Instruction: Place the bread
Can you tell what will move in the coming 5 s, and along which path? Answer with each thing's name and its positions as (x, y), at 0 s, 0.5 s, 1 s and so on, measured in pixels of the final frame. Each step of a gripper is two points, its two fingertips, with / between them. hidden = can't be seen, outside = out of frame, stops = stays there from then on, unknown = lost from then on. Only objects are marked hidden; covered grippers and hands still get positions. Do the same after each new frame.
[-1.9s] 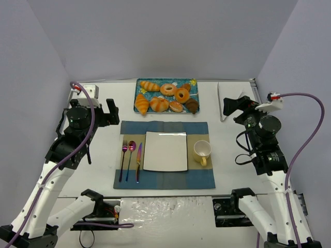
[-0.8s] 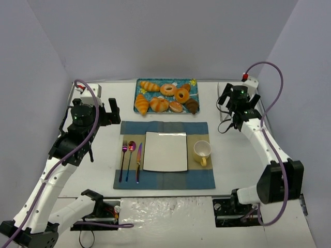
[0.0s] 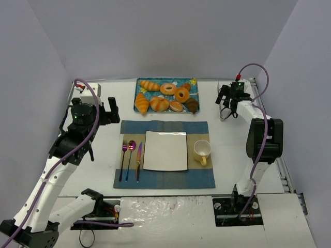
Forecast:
right gripper: (217, 103)/(232, 110) (219, 101)/(234, 107) (218, 103)/(234, 110) (216, 106)/(233, 113) (215, 106)/(232, 113) (214, 106)/(230, 113) (215, 106)/(230, 113) (216, 105)/(230, 112) (217, 106)/(228, 111) (215, 110)/(226, 114) (218, 104)/(228, 108)

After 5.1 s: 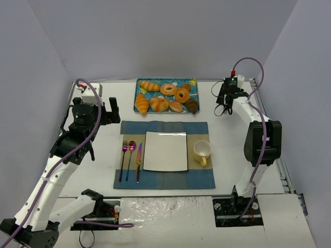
metal tongs: (225, 97) (218, 96) (208, 101) (200, 107) (197, 112) stops
right gripper: (218, 102)/(229, 106) (212, 101)/(223, 103) (206, 108)/(215, 104) (200, 115)/(208, 109) (197, 120)/(208, 114) (195, 121)/(207, 114) (193, 122)/(206, 115) (192, 122)/(206, 116) stops

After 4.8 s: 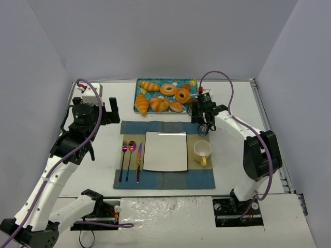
metal tongs: (195, 113) (196, 113) (196, 112) (196, 111) (196, 112) (196, 112) (197, 112) (196, 111) (179, 121) (169, 138) (168, 147)
dark brown croissant: (193, 105) (193, 105) (193, 105) (193, 105) (193, 105) (193, 105) (194, 104) (190, 101) (168, 110) (157, 128) (156, 137)
right gripper: (192, 122)/(204, 117) (193, 122)/(204, 117) (193, 121)/(204, 115) (193, 120)/(203, 115) (193, 121)/(203, 116) (193, 121)/(203, 116) (195, 120)/(204, 115) (194, 119)/(203, 114) (181, 130)/(188, 123) (172, 146)/(178, 138) (170, 155)/(176, 147)

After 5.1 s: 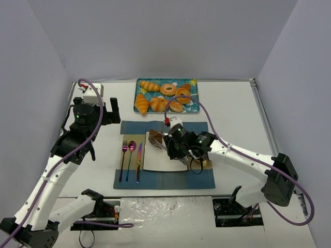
metal tongs: (168, 148) (167, 149) (167, 150) (167, 150) (167, 150) (167, 151) (167, 152) (167, 152) (167, 151) (170, 146) (197, 116)
right gripper: (170, 157)/(176, 148) (170, 158)/(175, 149) (169, 158)/(175, 150) (169, 159)/(175, 150) (169, 159)/(175, 150) (168, 160)/(175, 150) (168, 161)/(176, 150) (167, 162)/(176, 150) (168, 161)/(176, 149) (170, 156)/(178, 144) (193, 126)/(205, 119)

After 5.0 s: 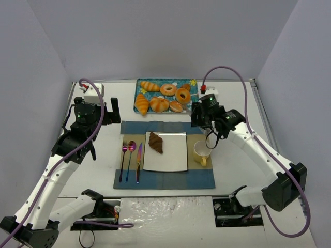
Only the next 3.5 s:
metal tongs: (197, 116) (223, 104) (226, 106) (227, 111) stops
right gripper: (193, 126)/(205, 119) (217, 108)/(231, 111) (218, 111)/(232, 115) (217, 114)/(233, 120) (216, 115)/(235, 122) (215, 114)/(235, 121) (217, 103)/(233, 110) (207, 101)/(220, 106)

